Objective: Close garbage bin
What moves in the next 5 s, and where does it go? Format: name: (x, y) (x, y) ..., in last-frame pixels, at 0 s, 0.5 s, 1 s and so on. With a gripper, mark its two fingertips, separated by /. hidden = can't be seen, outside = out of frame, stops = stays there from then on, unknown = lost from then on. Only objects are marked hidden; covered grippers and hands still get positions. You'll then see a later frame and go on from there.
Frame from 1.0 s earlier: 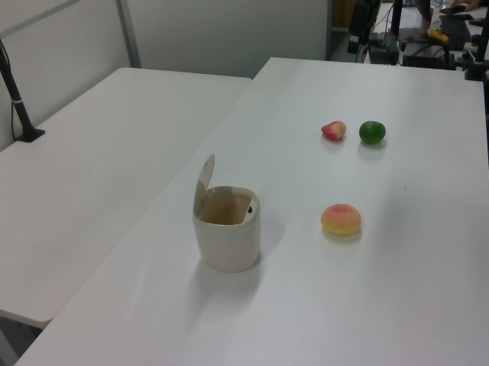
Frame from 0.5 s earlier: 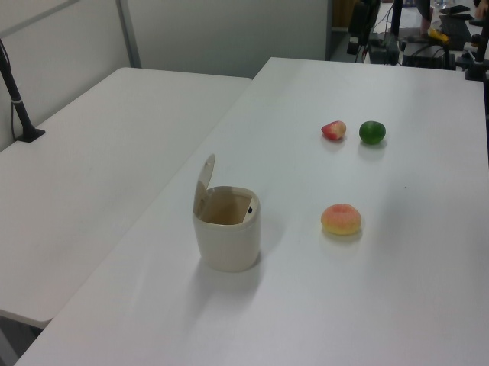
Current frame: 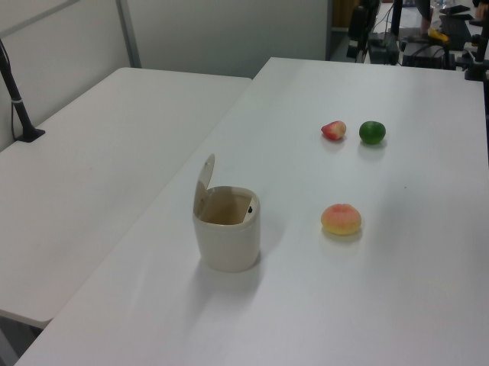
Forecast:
cream garbage bin lid: (203, 185) (203, 185) (203, 185) (203, 185) (203, 185) (203, 185) (203, 185) (203, 185) (203, 185) (207, 187) (215, 192)
gripper: (360, 50)/(352, 58) (355, 59)/(355, 59) (343, 68)/(343, 68) (308, 83)/(308, 83) (263, 96)/(263, 96) (225, 114)/(225, 115) (203, 136)/(202, 136) (196, 151)/(196, 151) (196, 157)/(196, 157) (201, 167)/(200, 167) (220, 177)/(220, 177)

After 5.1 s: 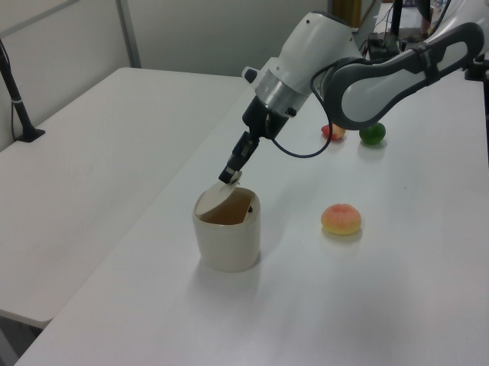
cream garbage bin lid: (218, 194) (223, 201) (225, 204) stops
gripper: (223, 180)/(223, 180) (233, 192)/(233, 192) (238, 200)/(238, 200) (241, 204)/(241, 204) (242, 206)/(242, 206) (242, 206)/(242, 206) (250, 195)/(250, 195) (295, 143)/(295, 143) (360, 83)/(360, 83) (379, 56)/(375, 61) (371, 38)/(362, 48)

